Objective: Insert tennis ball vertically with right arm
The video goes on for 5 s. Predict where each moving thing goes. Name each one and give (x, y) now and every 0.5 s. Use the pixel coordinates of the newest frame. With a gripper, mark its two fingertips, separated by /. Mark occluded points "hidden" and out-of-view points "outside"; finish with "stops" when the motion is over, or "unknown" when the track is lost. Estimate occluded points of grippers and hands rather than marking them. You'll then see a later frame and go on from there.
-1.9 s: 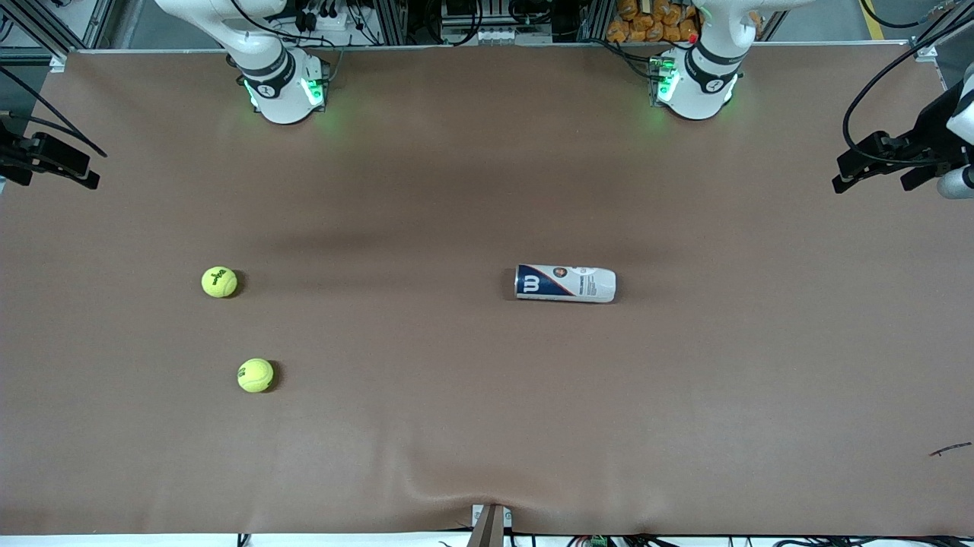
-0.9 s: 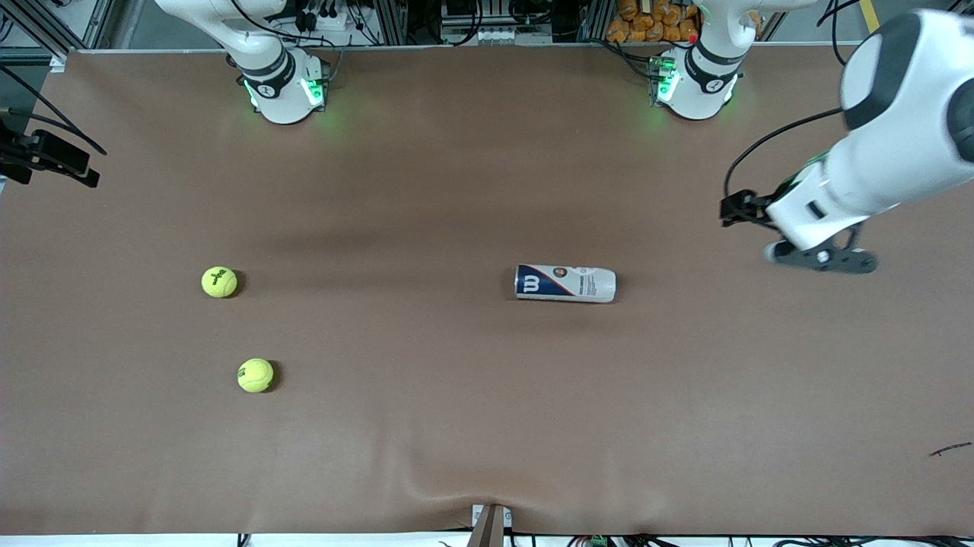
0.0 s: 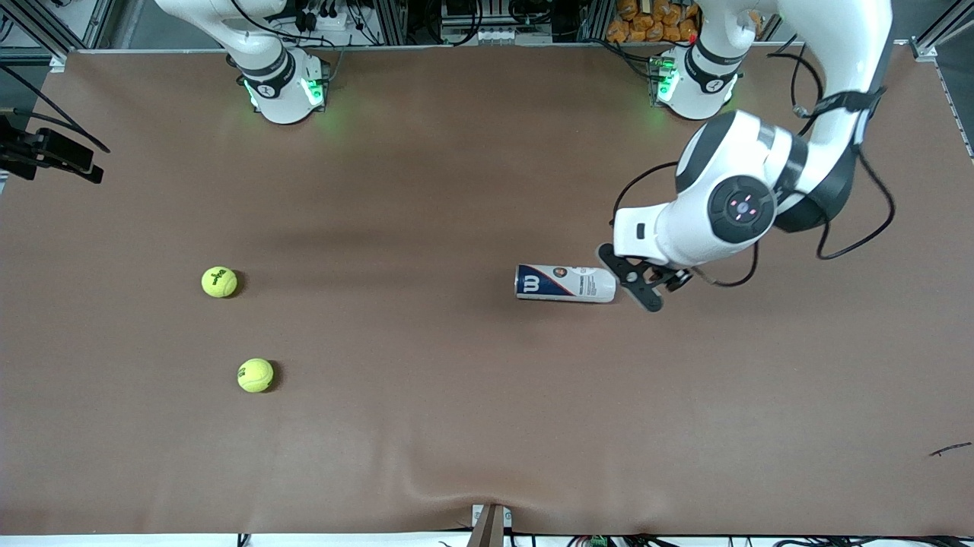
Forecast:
white and blue tennis ball can: (565, 284) (565, 284) (565, 284) (565, 284) (565, 284) (565, 284) (565, 284) (550, 282) (532, 279) (511, 276) (491, 278)
robot's left gripper: (618, 238)/(652, 275) (595, 251)/(611, 294) (580, 256)/(589, 299) (572, 258)/(577, 297) (572, 261)/(575, 299) (568, 263)/(570, 300) (569, 273)/(568, 299) (556, 278)/(557, 299) (542, 268)/(543, 294) (525, 264)/(525, 293) (506, 271)/(503, 302)
robot's right gripper: (37, 174)/(99, 177) (38, 173)/(100, 176) (36, 182)/(98, 185) (51, 202)/(111, 204) (53, 197)/(115, 198) (52, 198)/(114, 199) (69, 202)/(129, 203) (75, 204)/(133, 206) (76, 204)/(134, 206) (76, 205)/(134, 206) (88, 238)/(141, 243)

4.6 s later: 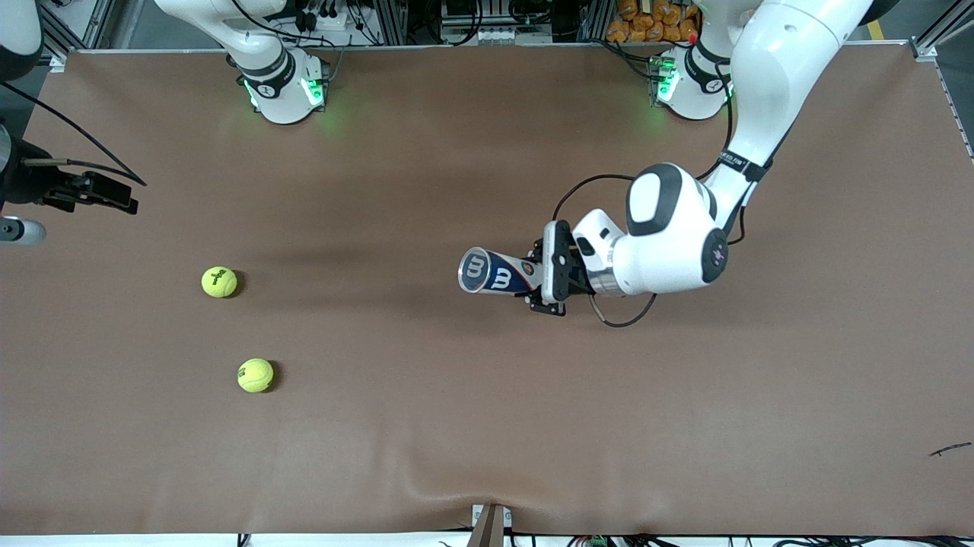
white and blue tennis ball can: (505, 275) (486, 279) (451, 269) (428, 264) (413, 262) (417, 267) (421, 272) stops
yellow tennis ball: (219, 281) (219, 281) (219, 281) (219, 281) (218, 281) (206, 280) (194, 280) (211, 273) (294, 254) (374, 244) (405, 254)
robot's left gripper: (519, 264)/(518, 295) (493, 270)/(491, 301) (450, 259)/(449, 289) (425, 258)/(426, 286) (414, 260)/(416, 286) (420, 269)/(423, 296) stops
robot's right gripper: (76, 206)/(134, 208) (98, 257)/(149, 262) (146, 287)/(188, 294) (181, 278)/(219, 284) (190, 276)/(227, 282) (201, 275)/(234, 282) (198, 277)/(224, 282) (181, 267)/(207, 274) (286, 245)/(313, 258) (381, 220)/(406, 240) (407, 235)/(431, 257)

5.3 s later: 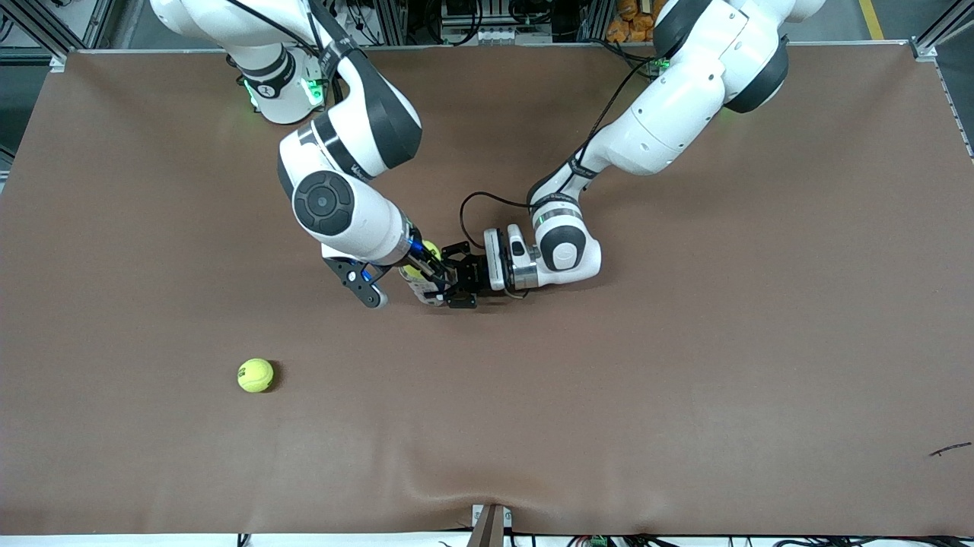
yellow tennis ball: (256, 375) (256, 375) (256, 375) (256, 375) (256, 375) (256, 375) (255, 375) (255, 373) (254, 372) (258, 366) (298, 338)
robot's right gripper: (412, 245)/(435, 266) (405, 245)/(430, 268) (395, 242)/(428, 274) (305, 273)/(341, 307) (219, 338)/(248, 372) (225, 368)/(252, 397) (226, 365)/(253, 394) (236, 360)/(261, 390) (242, 361)/(261, 383) (244, 363)/(263, 384) (277, 328)/(301, 348)

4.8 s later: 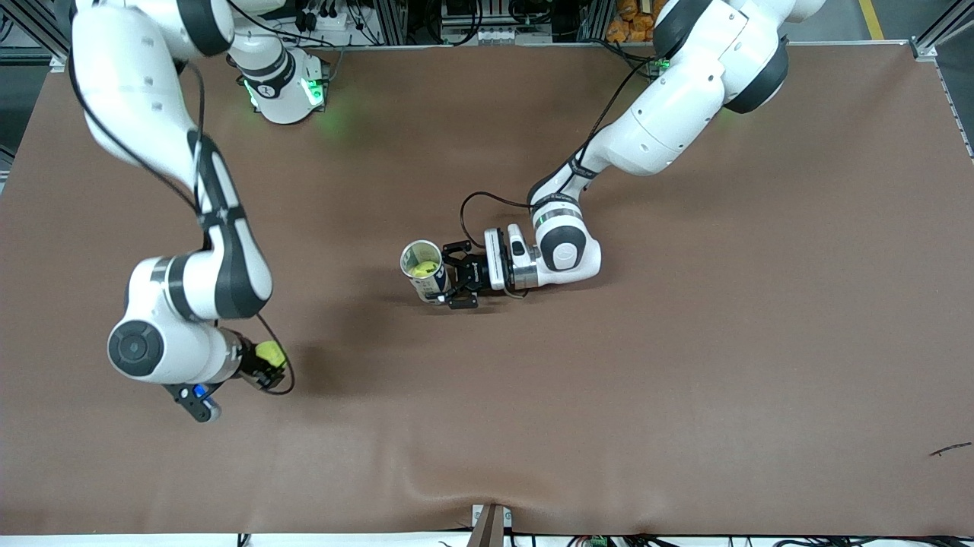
yellow tennis ball: (268, 357) (343, 309) (418, 260) (421, 265) stops
robot's left gripper: (423, 266)/(426, 296) (423, 265)/(426, 296) (423, 265)/(426, 296) (423, 264)/(426, 296) (423, 264)/(426, 296) (427, 260)/(431, 297) (442, 265)/(447, 303) (466, 258)/(470, 297) (501, 251)/(501, 291) (555, 252)/(552, 294) (613, 256)/(607, 298)
robot's right gripper: (257, 349)/(279, 370) (322, 288)/(348, 309) (405, 241)/(430, 262) (405, 240)/(432, 263) (401, 237)/(436, 268) (361, 253)/(400, 283) (301, 275)/(345, 297) (224, 282)/(272, 293) (171, 275)/(222, 276) (78, 261)/(129, 264) (40, 192)/(96, 192)

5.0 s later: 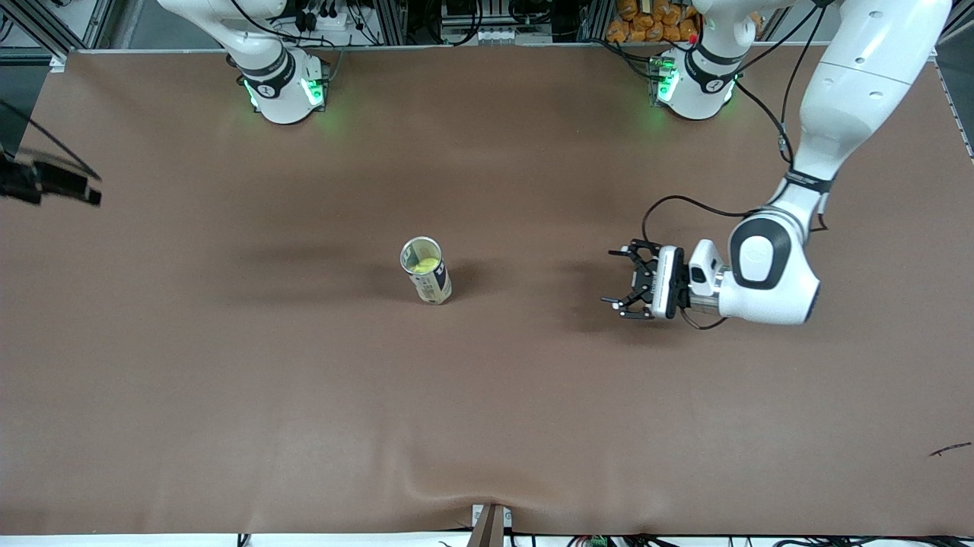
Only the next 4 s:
robot's left gripper: (609, 255)/(603, 298) (645, 256)/(644, 300) (677, 227)/(696, 270) (713, 211)/(756, 231) (748, 195)/(803, 201) (805, 175)/(862, 169) (811, 171)/(870, 166) (837, 180)/(898, 174) (835, 177)/(898, 173)
robot's right gripper: (44, 200)/(99, 201) (56, 165)/(113, 169) (39, 177)/(101, 176) (42, 178)/(105, 176) (49, 182)/(109, 189) stops

